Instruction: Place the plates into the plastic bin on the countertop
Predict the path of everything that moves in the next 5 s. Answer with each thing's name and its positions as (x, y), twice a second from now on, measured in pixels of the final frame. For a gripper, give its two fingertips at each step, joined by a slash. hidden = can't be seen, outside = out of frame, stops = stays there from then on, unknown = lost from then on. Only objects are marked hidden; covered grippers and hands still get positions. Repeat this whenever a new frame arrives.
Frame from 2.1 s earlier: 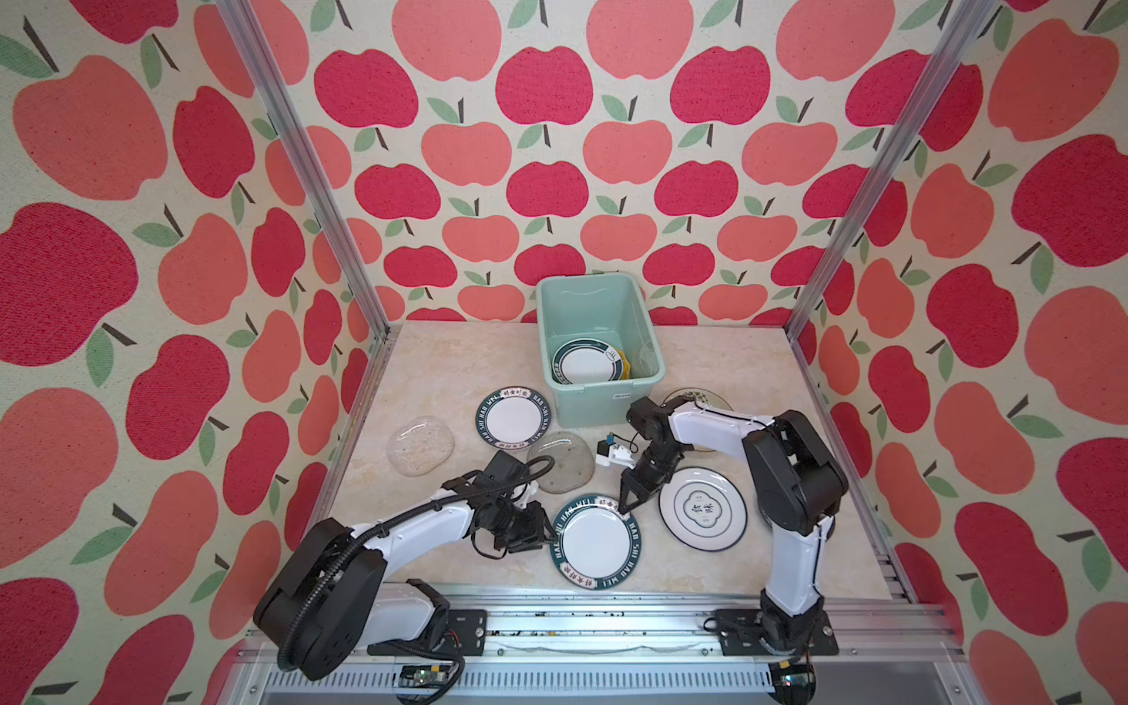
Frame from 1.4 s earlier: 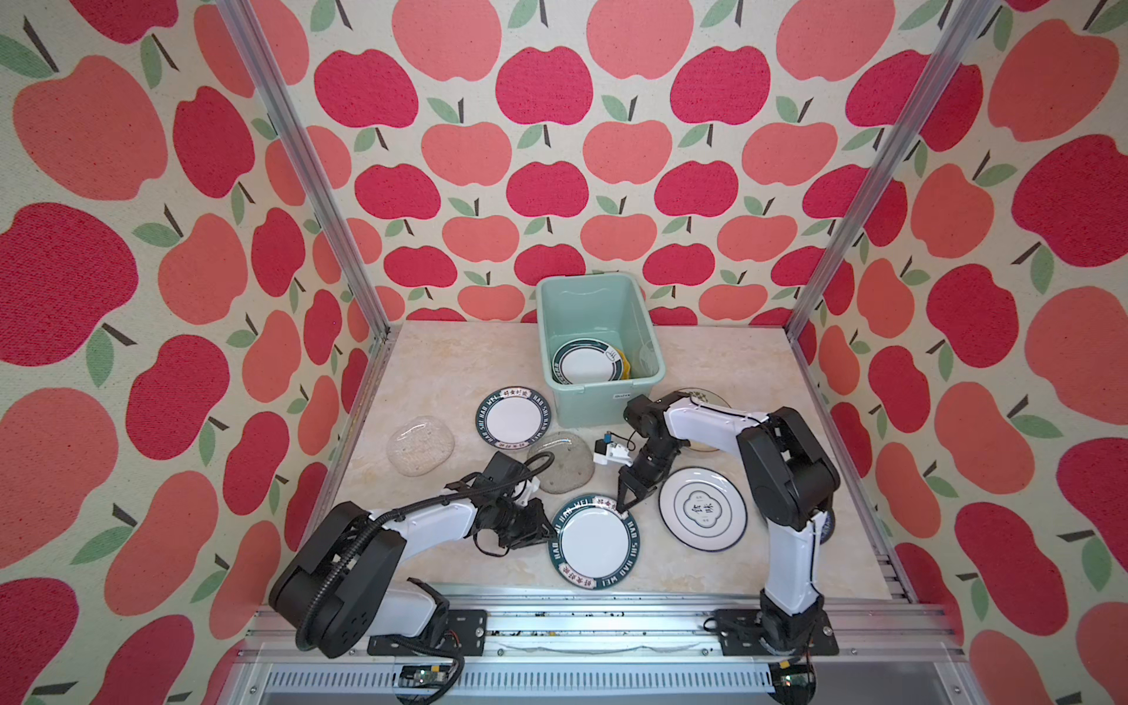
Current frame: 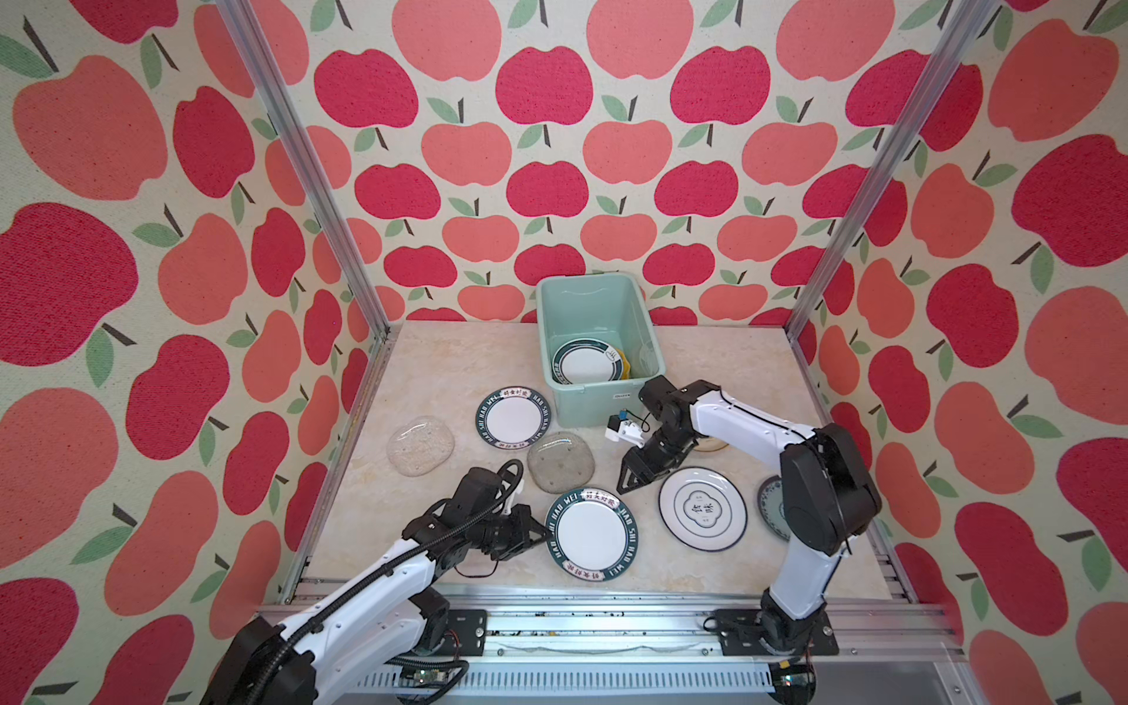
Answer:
white plate with green lettered rim: (592, 534) (594, 520) (597, 507) (601, 495) (609, 486) (613, 469) (608, 419) (602, 362) (595, 325) (592, 348) (592, 357)
left gripper: (550, 532)/(543, 538) (552, 520)/(546, 525) (555, 509)/(549, 514) (559, 499)/(553, 504) (566, 488)/(560, 493) (570, 466)/(563, 473) (551, 428)/(544, 444) (526, 386)/(519, 413) (506, 352)/(499, 388) (514, 354)/(505, 384) (524, 354)/(513, 381)
right gripper: (619, 490)/(629, 488) (621, 482)/(632, 484) (622, 476)/(634, 480) (620, 475)/(634, 475) (628, 468)/(641, 470) (634, 451)/(647, 455) (630, 406)/(642, 412) (623, 355)/(633, 362) (614, 322)/(621, 330) (609, 341)/(616, 348) (607, 350)/(615, 357)

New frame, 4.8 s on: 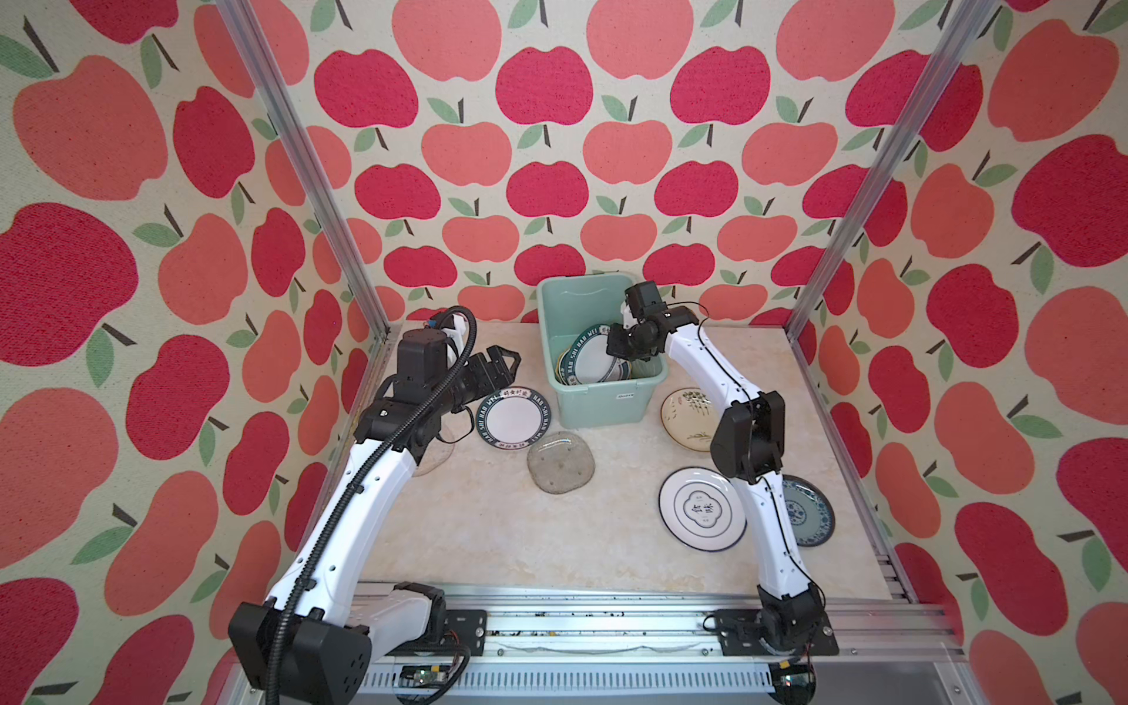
left gripper: (520, 354)/(509, 381) (526, 355)/(515, 380) (527, 356)/(516, 379) (525, 356)/(515, 379) (520, 358)/(510, 381) (510, 359)/(498, 381) (500, 378)/(487, 399) (497, 414)/(476, 432) (487, 424)/(466, 454) (489, 431)/(472, 457) (494, 425)/(481, 445)
right gripper: (608, 349)/(615, 356) (607, 353)/(616, 360) (608, 360)/(619, 367) (605, 363)/(620, 373) (601, 365)/(620, 375) (598, 366)/(619, 375) (593, 334)/(604, 351) (587, 320)/(611, 347) (589, 363)/(621, 389) stops

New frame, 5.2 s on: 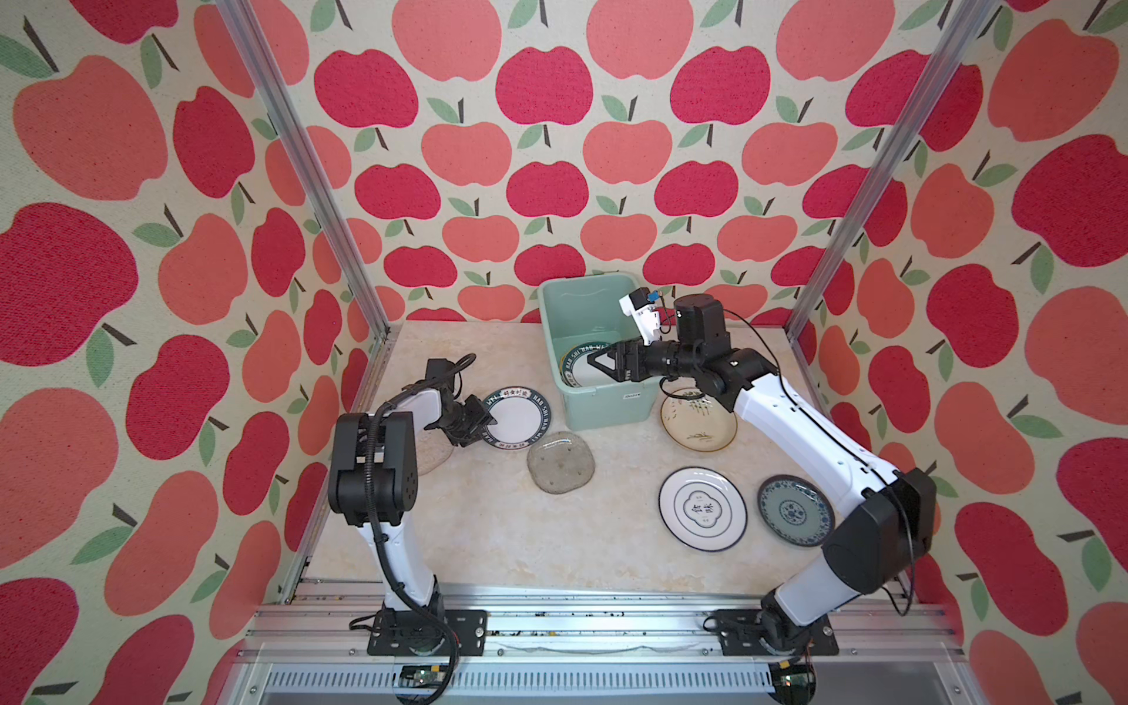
white plate with green lettered rim: (515, 418) (521, 409) (526, 403) (527, 402) (514, 385) (501, 364) (523, 352) (575, 359) (587, 360) (598, 344) (612, 317)
left gripper: (497, 421)/(485, 439) (498, 409)/(488, 423) (499, 400)/(490, 412) (500, 400)/(491, 411) (486, 387)/(478, 397) (470, 372)/(462, 381) (485, 364)/(477, 375) (533, 364)/(524, 373) (546, 362)/(536, 371) (545, 351)/(533, 368) (530, 337)/(520, 365)
right gripper: (587, 356)/(617, 381) (584, 355)/(614, 379) (582, 354)/(612, 377) (582, 354)/(612, 376) (582, 349)/(612, 371) (589, 341)/(618, 365) (611, 333)/(637, 360) (612, 337)/(638, 362) (612, 342)/(633, 357) (622, 328)/(638, 339) (634, 303)/(645, 314)

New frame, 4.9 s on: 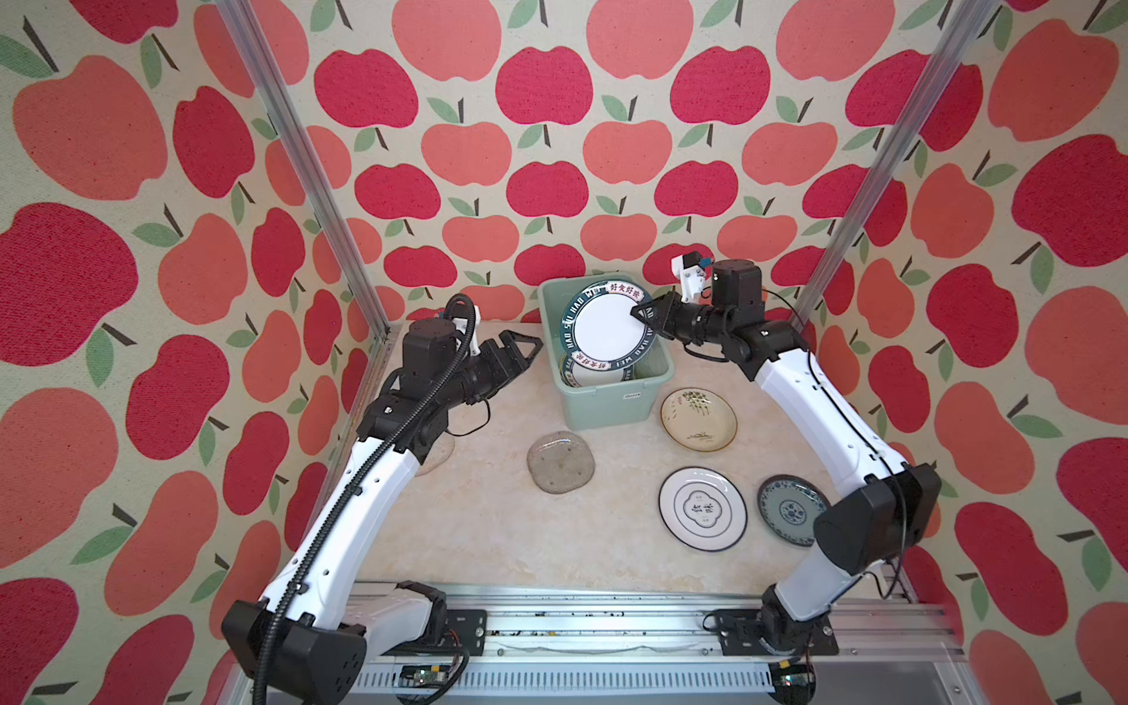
white plate with green lettered rim: (608, 326) (612, 329) (605, 347) (599, 359) (596, 367) (597, 371) stops
left gripper: (541, 340)/(527, 367) (515, 332)/(507, 356) (515, 336)/(508, 356) (516, 338)/(509, 357) (517, 340)/(510, 359) (519, 345)/(511, 362) (523, 349)/(513, 363) (522, 347)/(513, 362) (547, 373)/(542, 393) (590, 418)/(592, 447) (634, 455)/(641, 489)
right gripper: (633, 310)/(645, 321) (630, 310)/(638, 319) (618, 330)/(626, 338) (614, 341)/(623, 347) (612, 348)/(621, 354) (610, 355)/(620, 360) (611, 359)/(623, 366) (606, 348)/(616, 362) (629, 375)/(640, 389) (673, 431)/(688, 438) (711, 475)/(730, 477)

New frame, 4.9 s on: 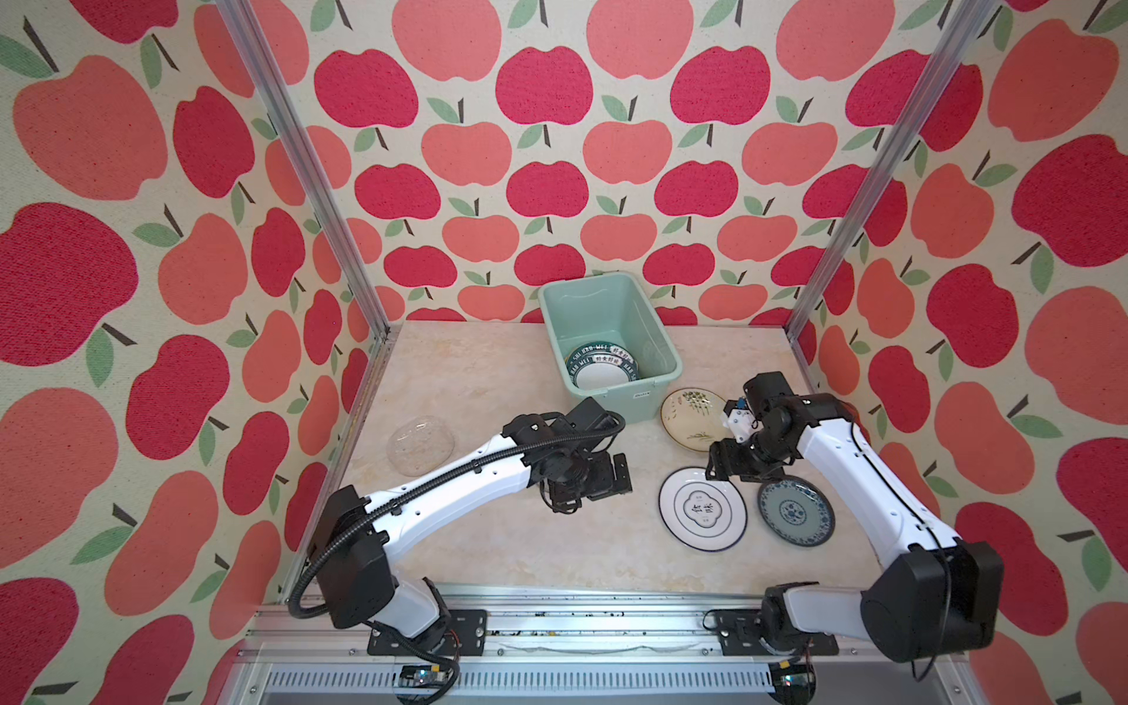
white plate with thin dark rim: (702, 509) (702, 509) (702, 509) (694, 509) (677, 508) (673, 504) (683, 480) (692, 455) (693, 428) (659, 389) (625, 350)
left gripper: (624, 455)/(631, 490) (661, 455)/(666, 487) (669, 457)/(673, 489) (667, 468)/(662, 495) (666, 493)/(638, 508) (661, 490)/(633, 508) (657, 469)/(633, 484) (653, 447)/(633, 460) (641, 424)/(623, 435) (593, 391)/(572, 409) (544, 358)/(521, 382)
right gripper: (708, 476)/(726, 478) (717, 479)/(739, 483) (713, 490)/(741, 496) (705, 494)/(733, 502) (693, 495)/(719, 506) (693, 490)/(717, 502) (703, 470)/(725, 480) (714, 450)/(732, 458) (715, 426)/(731, 433) (679, 386)/(691, 393) (642, 347)/(652, 354)

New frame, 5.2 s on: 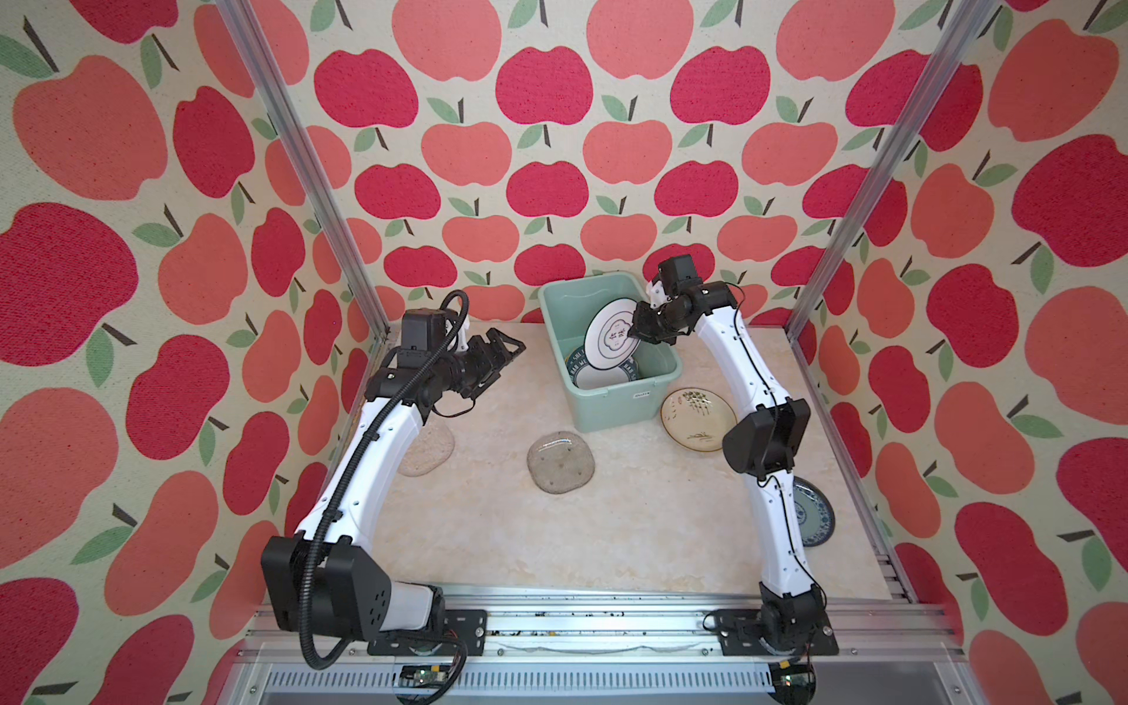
white plate with thin dark rim: (612, 335) (605, 347) (600, 357) (603, 360) stops
left gripper: (525, 345)/(500, 372) (525, 348)/(500, 375) (525, 351)/(500, 377) (523, 351)/(498, 377) (522, 355)/(496, 384) (517, 363)/(492, 393) (513, 368)/(488, 400) (508, 370)/(483, 402) (518, 379)/(493, 410) (548, 403)/(526, 430) (573, 421)/(553, 446)
right gripper: (628, 331)/(636, 338) (620, 343)/(629, 349) (613, 354)/(624, 359) (610, 359)/(623, 366) (611, 364)/(627, 372) (610, 368)/(628, 375) (609, 370)/(626, 377) (605, 347)/(618, 360) (622, 335)/(630, 357) (670, 361)/(679, 389) (708, 382)/(719, 414)

